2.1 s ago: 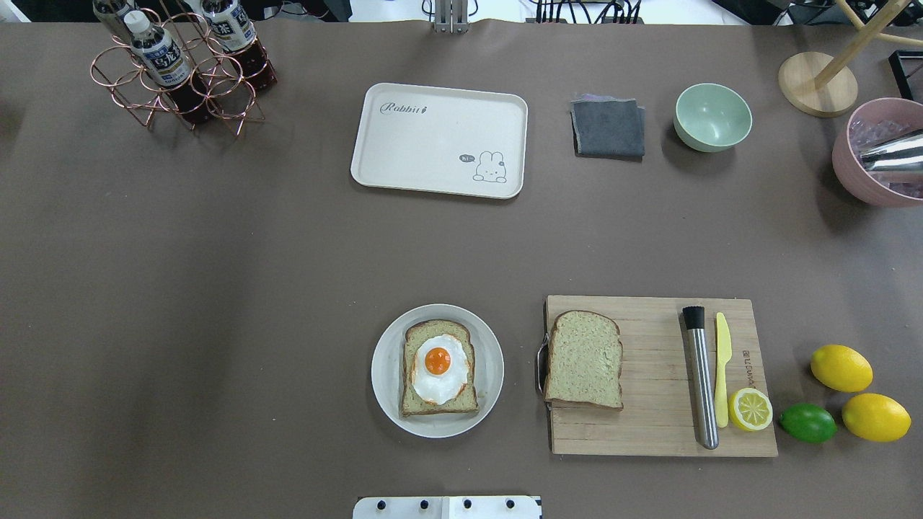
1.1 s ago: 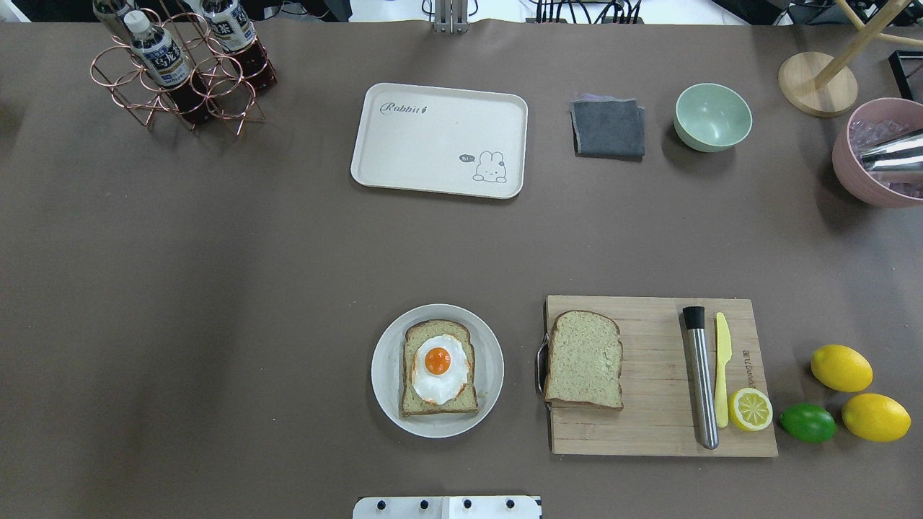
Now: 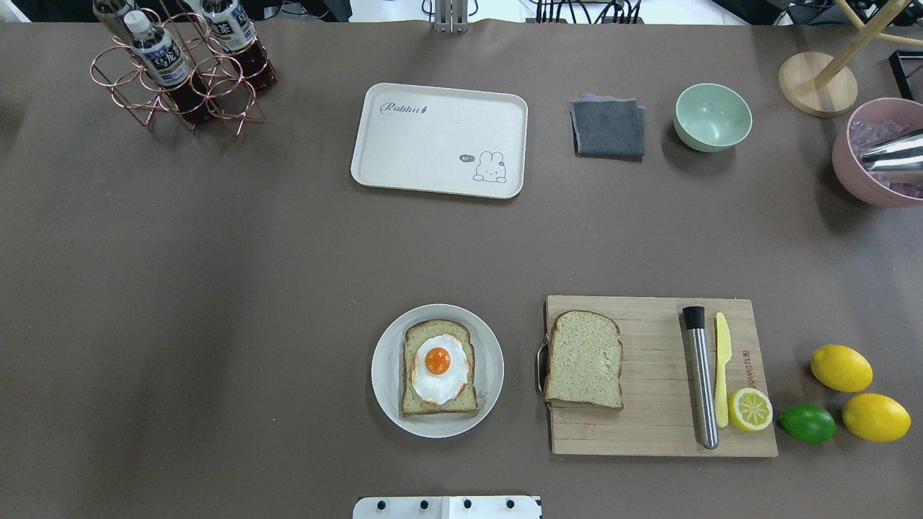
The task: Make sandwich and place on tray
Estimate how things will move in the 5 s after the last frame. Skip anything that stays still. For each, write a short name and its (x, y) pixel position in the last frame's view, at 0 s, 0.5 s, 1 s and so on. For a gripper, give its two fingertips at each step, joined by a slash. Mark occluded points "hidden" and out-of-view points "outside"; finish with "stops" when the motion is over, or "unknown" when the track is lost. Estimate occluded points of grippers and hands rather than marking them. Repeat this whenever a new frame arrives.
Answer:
robot's left gripper: outside outside outside outside outside outside outside (47, 117)/(89, 126) (190, 177)/(238, 181) (274, 229)/(325, 231) (281, 232)/(333, 235)
robot's right gripper: outside outside outside outside outside outside outside outside (789, 192)/(847, 195) (666, 238)/(723, 247) (610, 292)/(661, 307)

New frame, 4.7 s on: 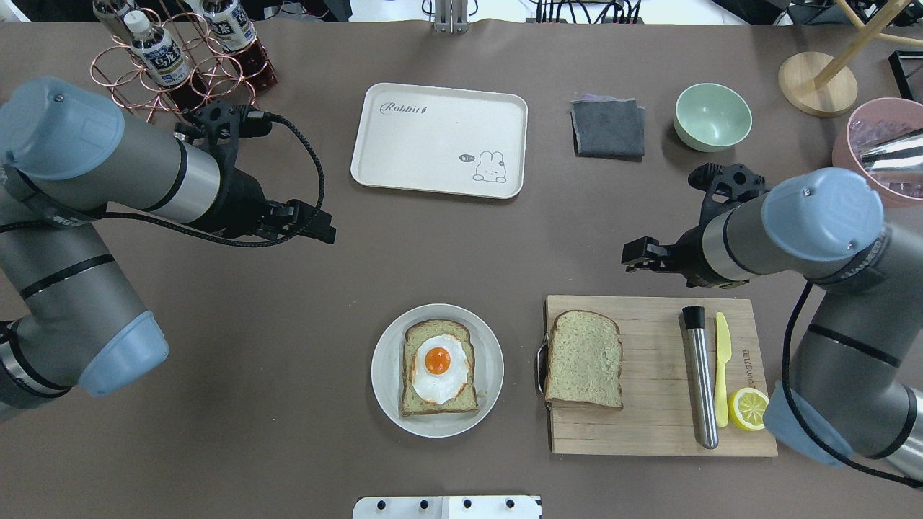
plain bread slice: (584, 360) (584, 360) (584, 360) (584, 360) (584, 360) (583, 362) (581, 362) (585, 351) (547, 351) (509, 351) (468, 357)
robot's right gripper: (633, 265)/(688, 278) (605, 303)/(651, 318) (607, 319)/(632, 327) (606, 327)/(631, 335) (607, 331)/(631, 339) (602, 335)/(626, 342) (608, 339)/(615, 341) (612, 327)/(616, 328) (618, 301)/(621, 303) (568, 299)/(571, 300) (491, 327)/(494, 328)

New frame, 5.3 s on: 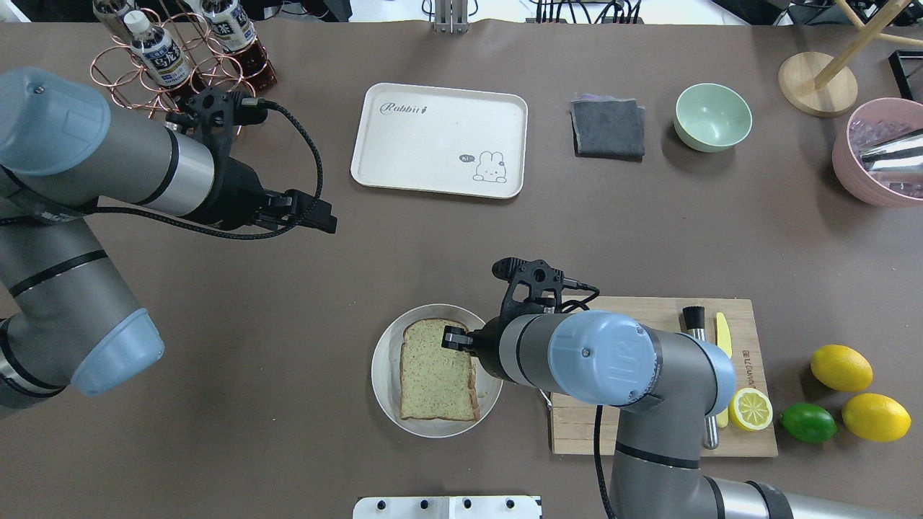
robot's left gripper: (280, 222)/(333, 225) (279, 222)/(332, 225) (279, 221)/(332, 224) (281, 223)/(333, 226) (286, 226)/(338, 229) (295, 247)/(347, 251) (311, 274)/(362, 283) (313, 300)/(363, 310) (336, 352)/(385, 364) (348, 360)/(390, 369) (360, 363)/(383, 368)
robot's right gripper: (463, 341)/(466, 342) (456, 349)/(459, 350) (456, 347)/(461, 348) (457, 315)/(500, 320) (561, 255)/(614, 267) (702, 211)/(760, 214) (914, 211)/outside outside outside stops

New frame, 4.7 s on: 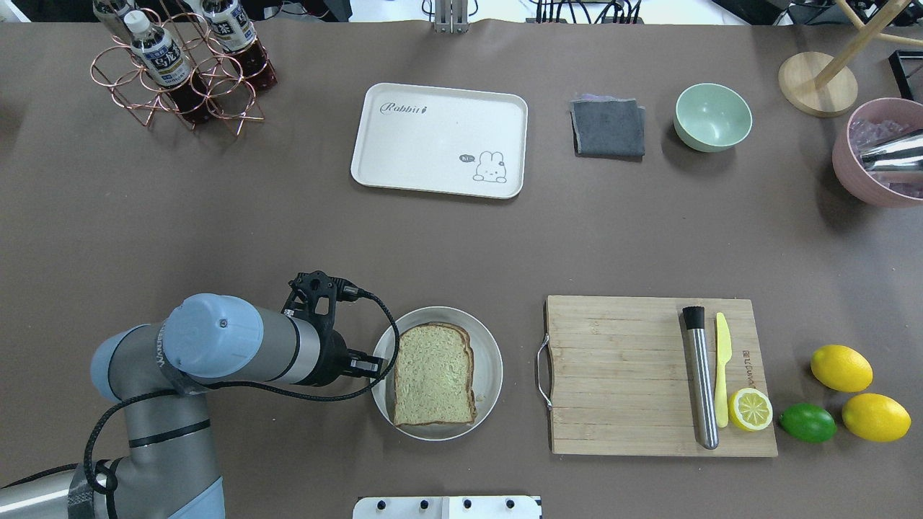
plain bread slice: (433, 375) (433, 375) (433, 375) (433, 375) (435, 380) (430, 357) (422, 324) (418, 259) (416, 177) (420, 130) (436, 124)
round white plate: (436, 373) (436, 373) (436, 373) (436, 373) (439, 377) (433, 354) (425, 322) (419, 259) (414, 179) (418, 132) (433, 125)
bread slice with egg topping: (436, 372) (436, 372) (436, 372) (436, 372) (439, 375) (433, 353) (425, 321) (420, 259) (417, 179) (422, 132) (437, 125)
robot's left gripper: (356, 362)/(385, 368) (362, 363)/(382, 367) (366, 364)/(381, 367) (367, 364)/(381, 367) (376, 362)/(386, 364) (380, 354)/(382, 354) (367, 321)/(368, 321) (361, 255)/(362, 255) (354, 176)/(356, 176) (360, 129)/(361, 129) (379, 125)/(380, 124)

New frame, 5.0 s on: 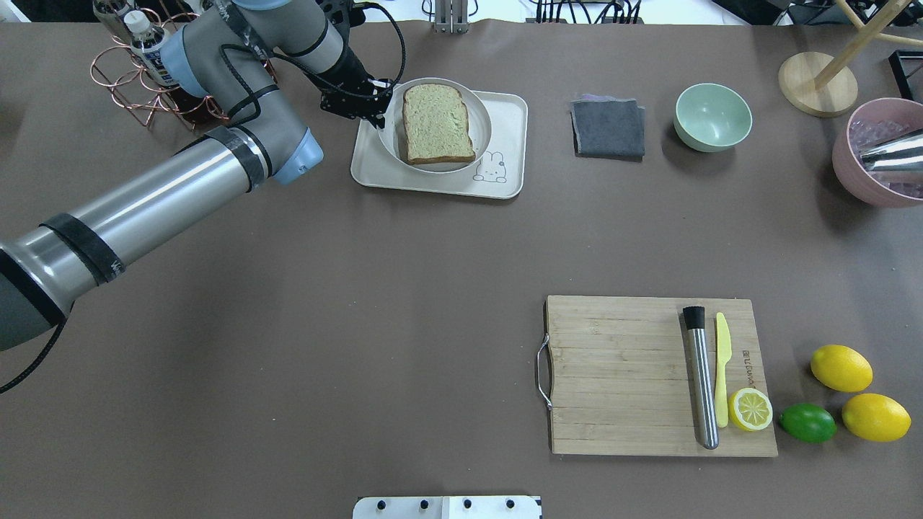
robot's left gripper: (380, 125)/(381, 125) (382, 127)/(391, 126) (359, 122)/(402, 116) (303, 152)/(349, 146) (196, 195)/(243, 192) (24, 191)/(68, 199) outside outside outside outside outside

